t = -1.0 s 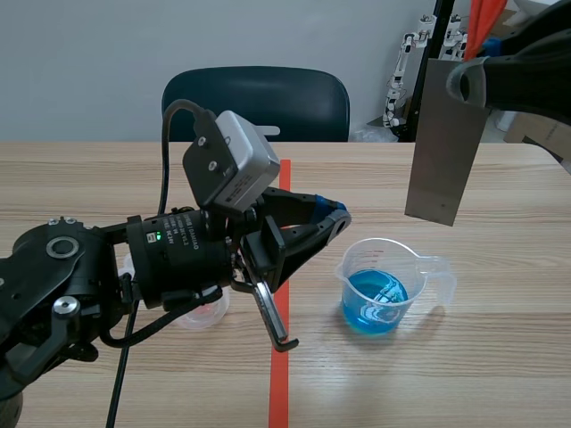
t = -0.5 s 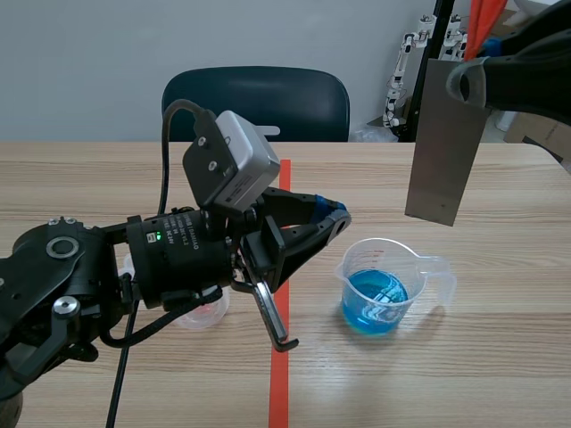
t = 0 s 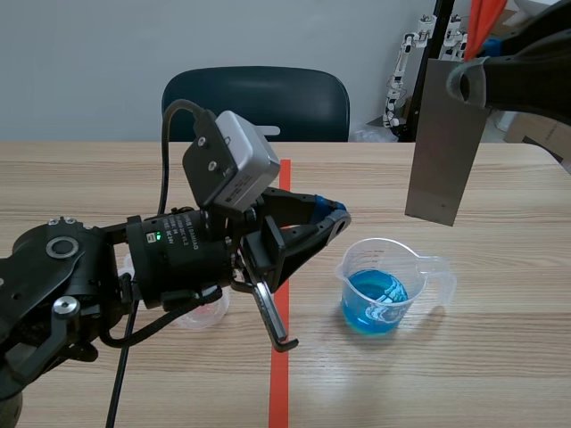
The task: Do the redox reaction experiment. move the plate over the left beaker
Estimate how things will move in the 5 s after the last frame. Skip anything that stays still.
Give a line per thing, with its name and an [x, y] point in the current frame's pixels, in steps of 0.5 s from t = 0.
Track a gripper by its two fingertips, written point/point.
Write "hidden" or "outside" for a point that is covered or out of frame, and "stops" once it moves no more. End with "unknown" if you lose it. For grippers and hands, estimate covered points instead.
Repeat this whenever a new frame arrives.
metal plate with red tab: [448, 135] [443, 134] [408, 131] [351, 128] [257, 143] [186, 160] [150, 180] [140, 180] stops
robot's left gripper: [341, 211]/[341, 211] [246, 197]/[246, 197] [162, 277]/[162, 277] [72, 290]/[164, 320] [12, 312]/[109, 353] outside outside stops
robot's right gripper: [466, 72]/[467, 71] [462, 72]/[463, 71] [425, 91]/[426, 90] [364, 66]/[365, 65] [253, 92]/[255, 91] [166, 106]/[167, 105] [131, 139]/[133, 138] [126, 137]/[127, 136] stops

